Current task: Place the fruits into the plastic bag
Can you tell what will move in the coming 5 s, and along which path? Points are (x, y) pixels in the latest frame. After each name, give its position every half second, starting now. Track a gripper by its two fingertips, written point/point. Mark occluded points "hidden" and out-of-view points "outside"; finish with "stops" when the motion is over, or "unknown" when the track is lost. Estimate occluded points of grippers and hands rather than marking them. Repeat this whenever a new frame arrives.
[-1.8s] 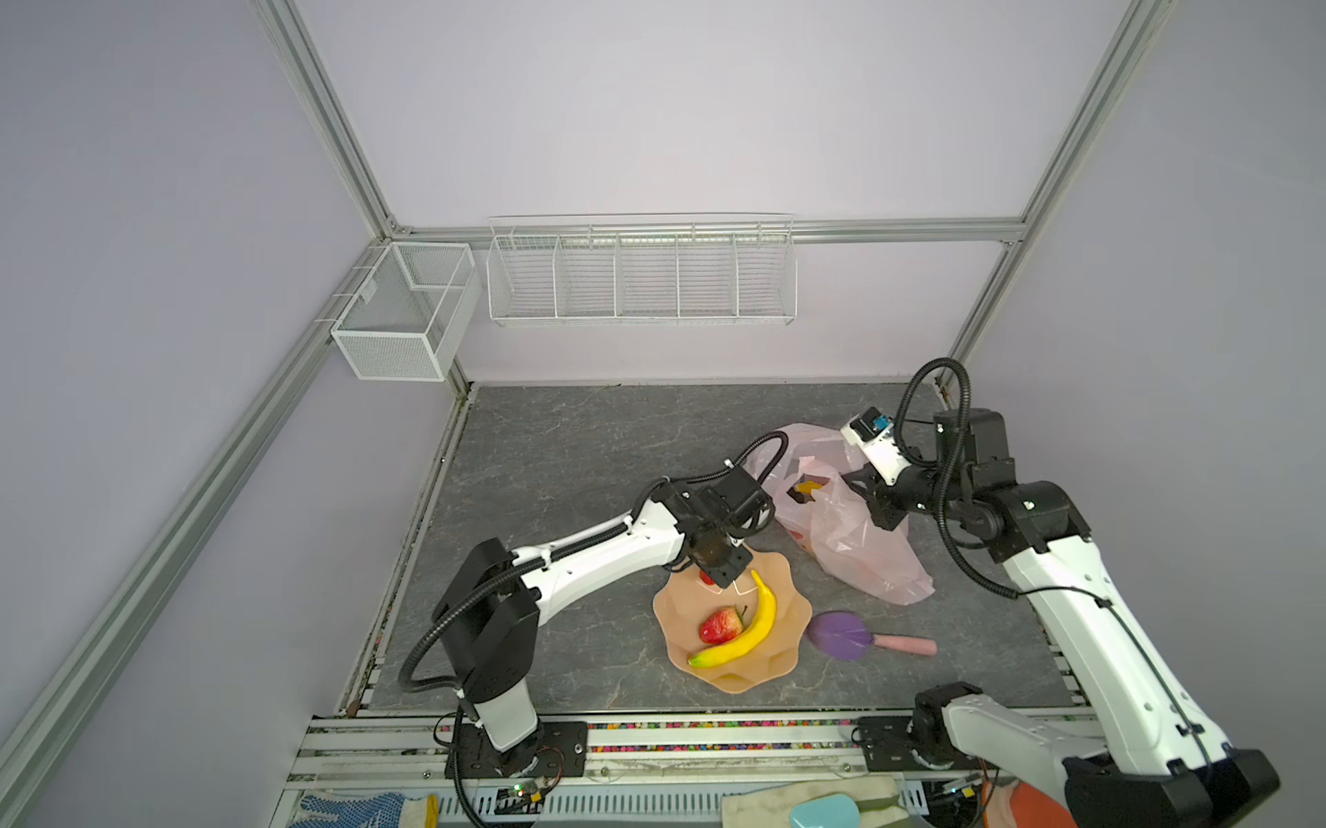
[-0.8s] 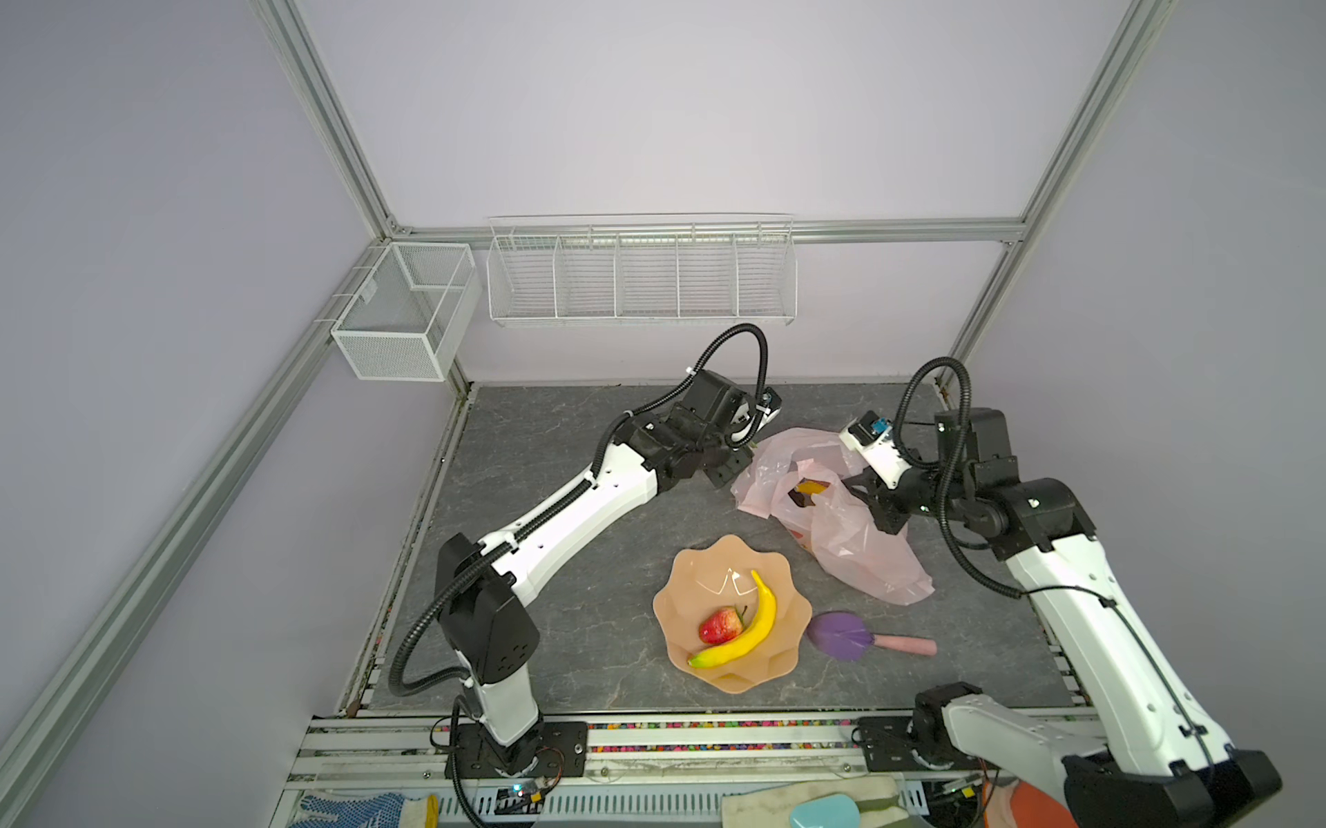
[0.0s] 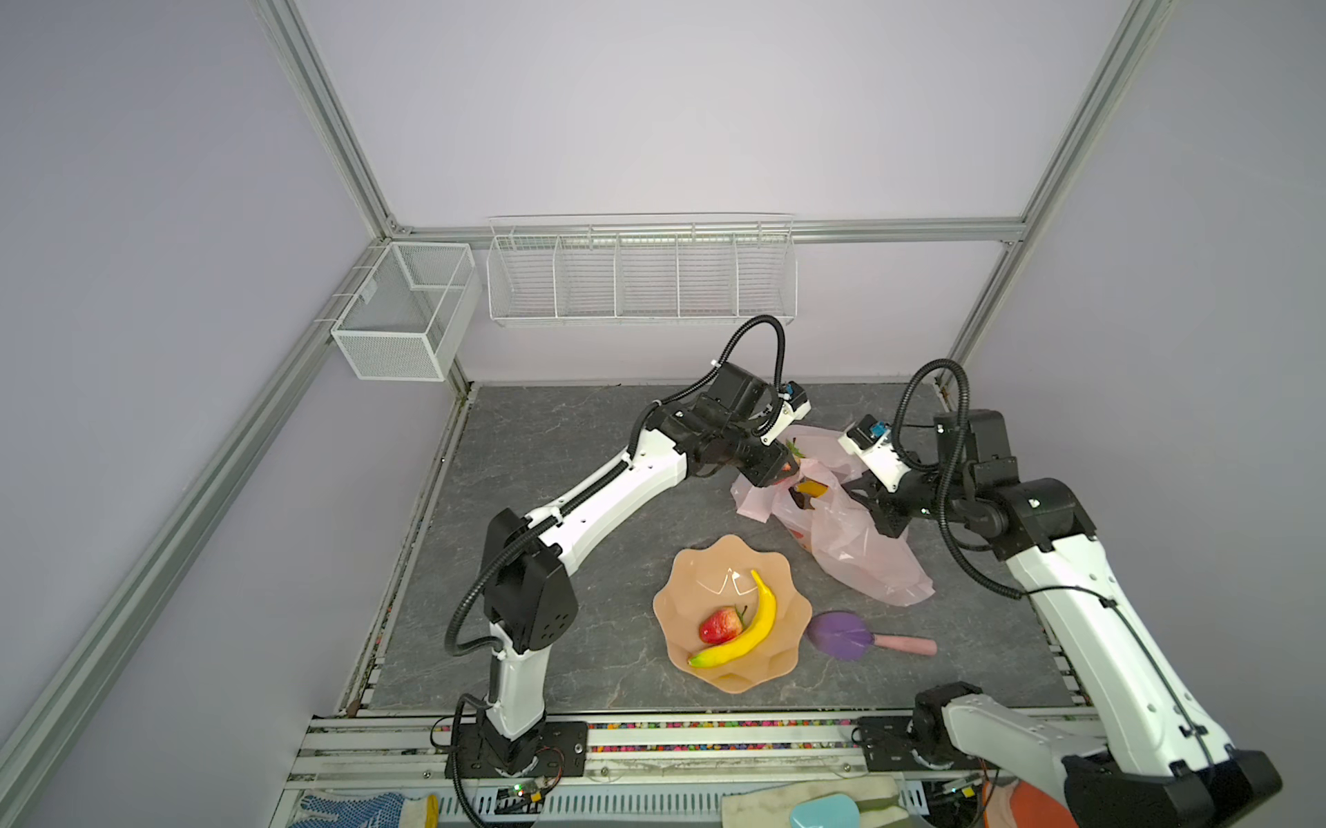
robot's left gripper: (778, 455)/(794, 470) (802, 469)/(816, 482) (808, 509)/(821, 522) (840, 506)/(865, 528) (802, 470)/(838, 492) (753, 474)/(792, 499) (696, 445)/(741, 465) (670, 507)/(709, 525) (696, 589)/(733, 614) (700, 610)/(733, 636) (701, 604)/(731, 629)

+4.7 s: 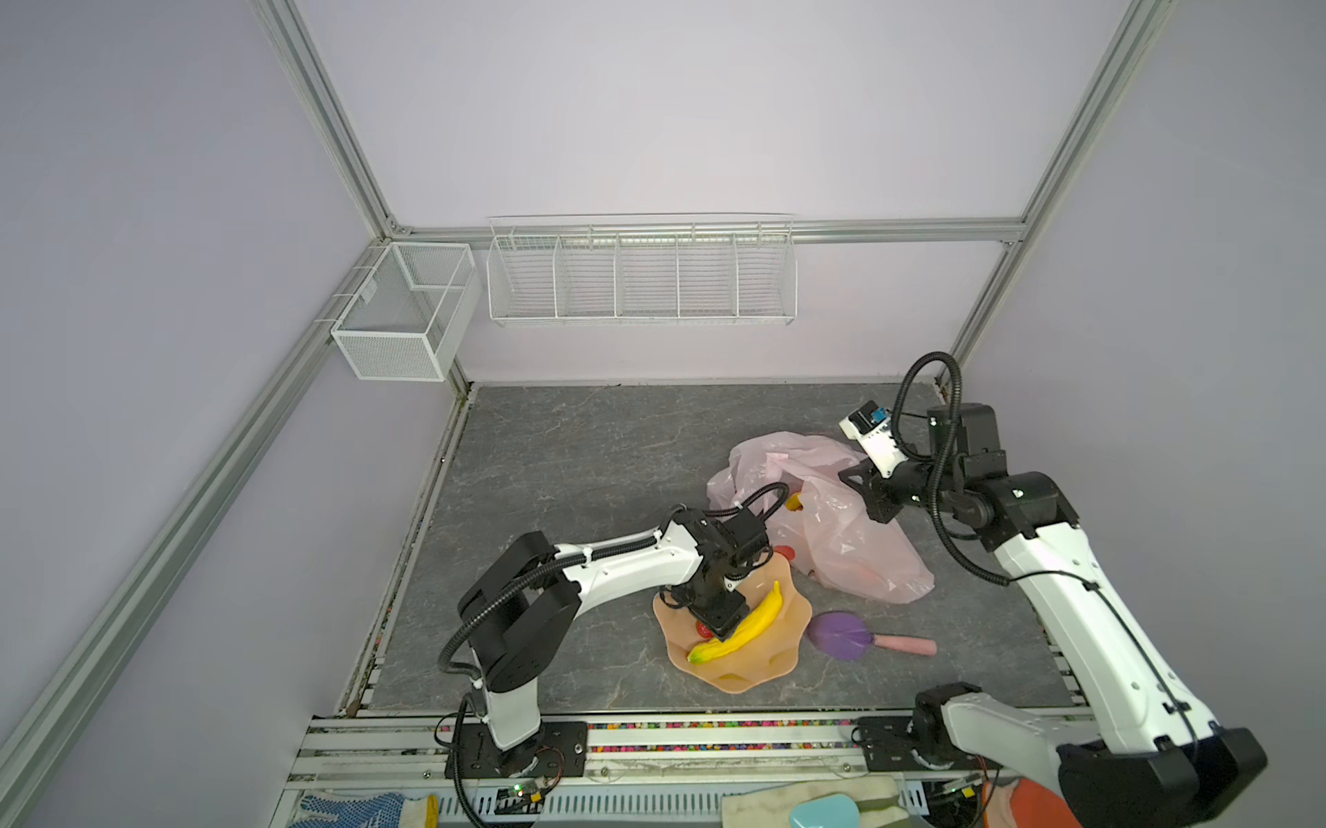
robot's left gripper: (699, 609)/(729, 635) (703, 606)/(730, 628) (707, 608)/(725, 623) (698, 564)/(716, 579) (682, 471)/(698, 486) (746, 436)/(761, 451) (773, 485)/(785, 504) (784, 508)/(796, 527) (809, 491)/(820, 506) (825, 497)/(841, 514) (812, 484)/(845, 509)

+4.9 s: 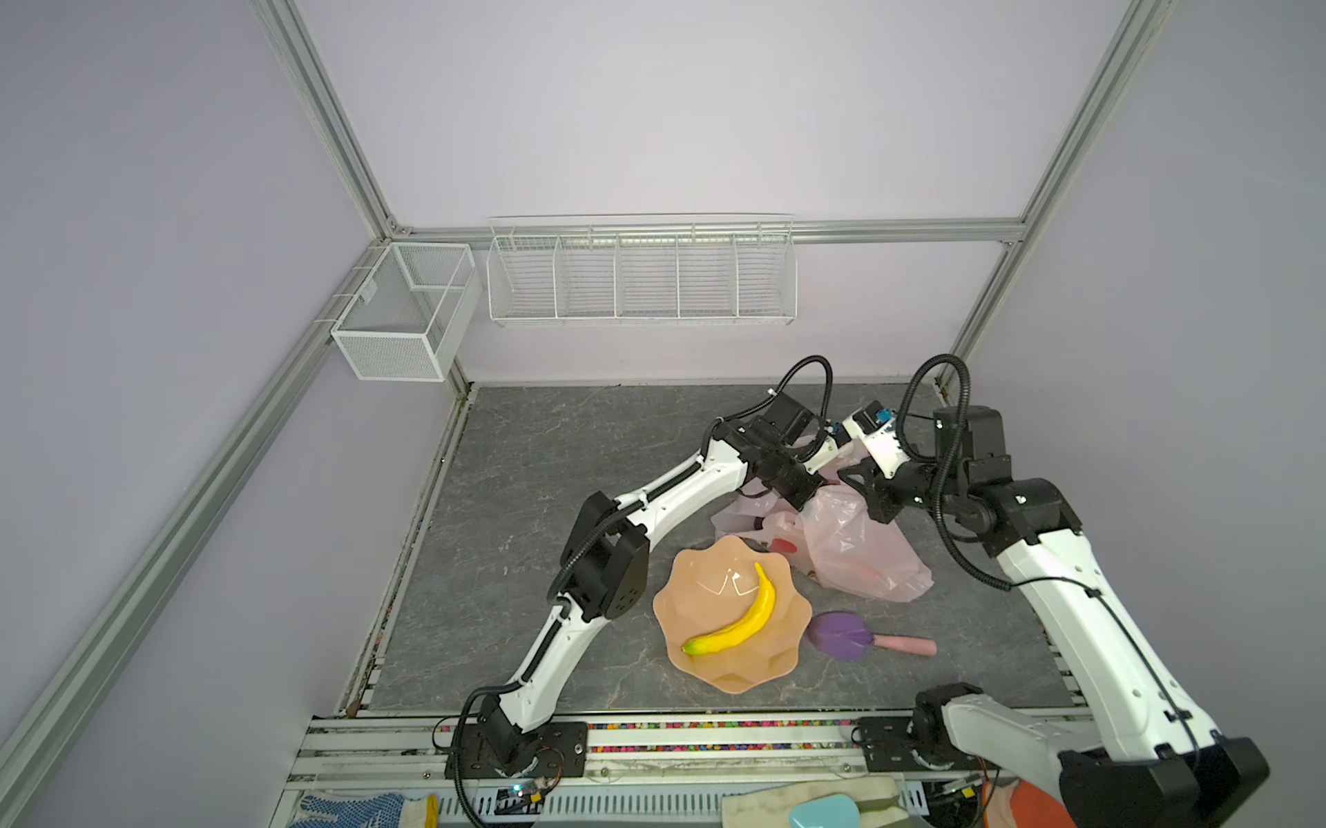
yellow banana: (742, 623) (742, 623) (742, 623) (742, 623) (741, 623) (739, 621) (737, 620) (724, 591) (718, 512) (746, 486) (772, 498)
robot's left gripper: (820, 494)/(849, 518) (772, 453)/(810, 478) (726, 501)/(766, 535) (721, 604)/(753, 639) (717, 613)/(744, 644) (722, 623)/(742, 646) (722, 636)/(731, 647) (722, 602)/(732, 613) (708, 515)/(717, 526) (741, 478)/(748, 490) (765, 515)/(771, 527)

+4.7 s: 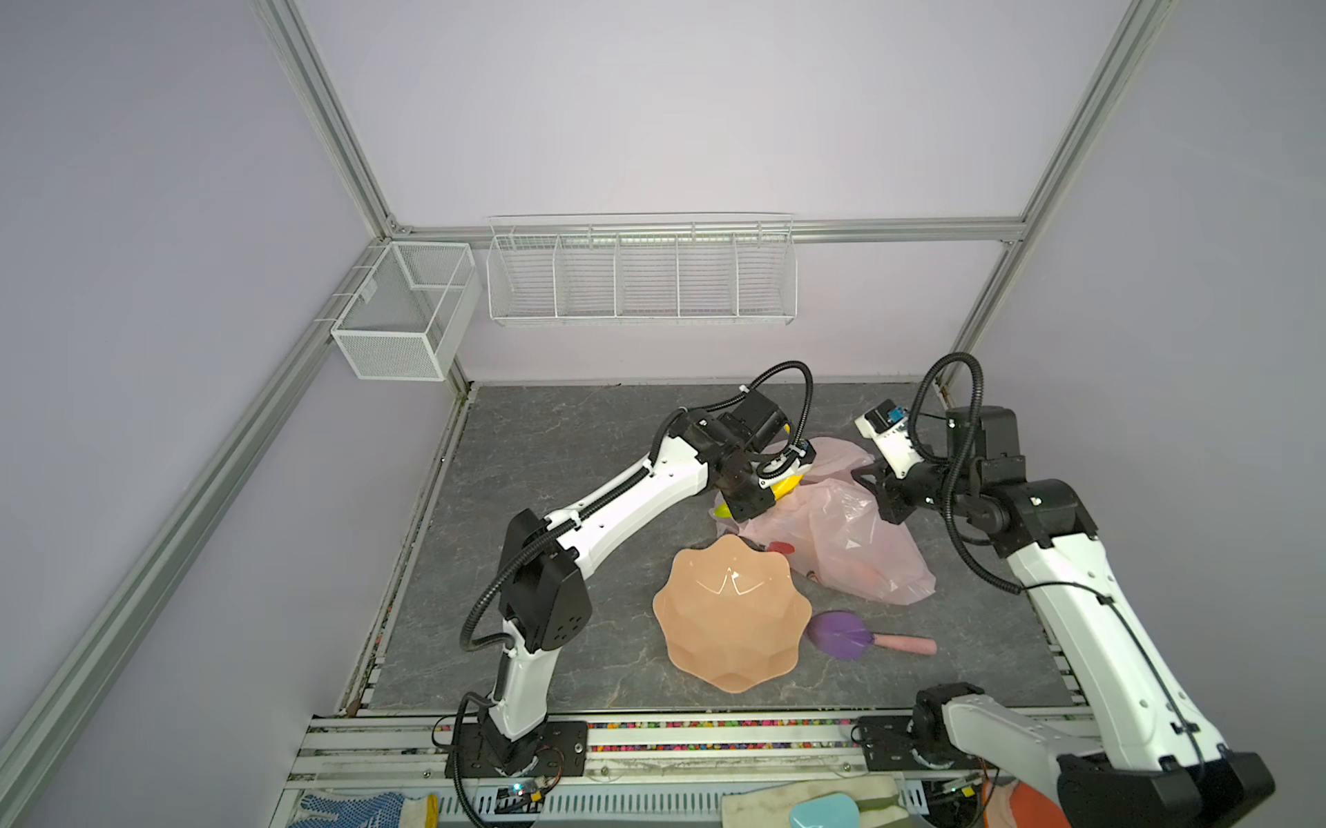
yellow banana: (762, 491) (778, 502) (794, 514) (807, 523) (812, 536) (814, 546) (819, 545) (828, 543) (826, 543) (808, 544) (798, 542)
robot's left gripper: (755, 498)/(761, 510) (769, 519)/(775, 530) (799, 522)/(805, 534) (828, 510)/(845, 534) (774, 478)/(803, 496) (741, 442)/(777, 458) (766, 504)/(802, 520) (777, 494)/(817, 494) (802, 509)/(830, 510) (796, 480)/(798, 480) (797, 456)/(799, 456)
robot's right gripper: (855, 472)/(856, 471) (854, 472)/(856, 471) (853, 473)/(854, 472) (847, 468)/(848, 467) (852, 470)/(853, 469) (854, 473)/(855, 473) (863, 486)/(864, 485) (877, 521)/(878, 521) (878, 525)/(879, 524) (883, 516)/(921, 507) (825, 504)/(856, 497)

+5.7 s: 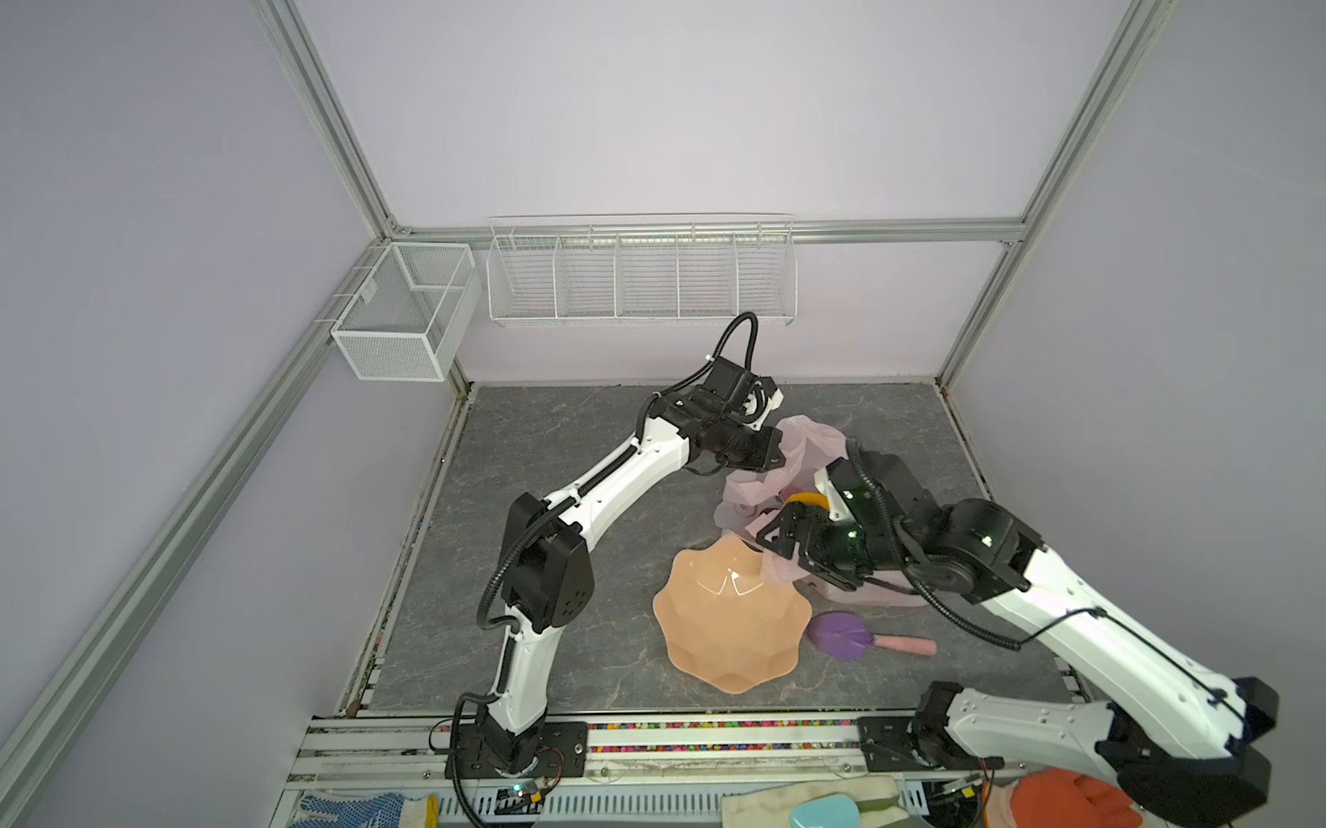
pink plastic bag: (814, 513) (813, 512) (812, 510) (811, 508) (808, 496) (789, 462) (729, 415) (733, 430) (730, 448) (724, 459) (723, 460)
orange-yellow fruit: (808, 501) hidden hidden hidden hidden (781, 495) hidden hidden hidden hidden hidden
robot's left gripper: (782, 463)/(784, 463) (778, 467)/(780, 467) (774, 471)/(776, 471) (767, 470)/(769, 470) (744, 449)/(745, 448) (692, 353)/(693, 352) (625, 313)/(625, 311) (632, 330)/(632, 328) (629, 357)/(639, 336) (561, 353)/(588, 321) (516, 437)/(561, 411)
robot's right gripper: (755, 534)/(793, 556) (750, 533)/(781, 559) (751, 524)/(780, 551) (768, 540)/(779, 549) (809, 517)/(811, 518) (833, 421)/(834, 422) (856, 381)/(856, 382) (845, 373)/(846, 374) (836, 379)/(855, 397) (921, 386)/(955, 424) (926, 442)/(972, 466)

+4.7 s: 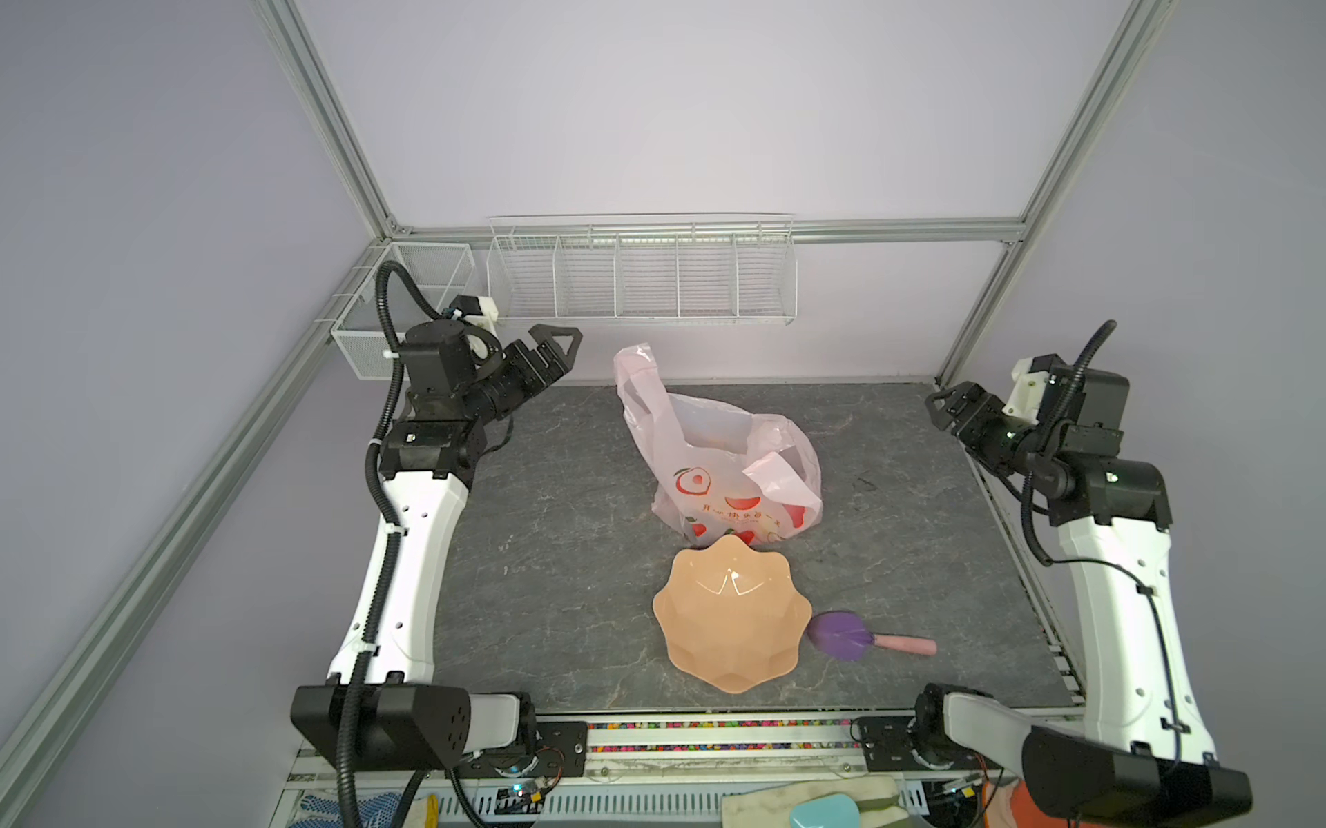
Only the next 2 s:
robot's left gripper: (541, 365)/(577, 336) (500, 494)/(550, 472) (488, 521)/(541, 506) (502, 490)/(553, 481) (502, 487)/(553, 479)
robot's right gripper: (934, 398)/(972, 429) (916, 475)/(963, 493) (880, 486)/(926, 492) stops

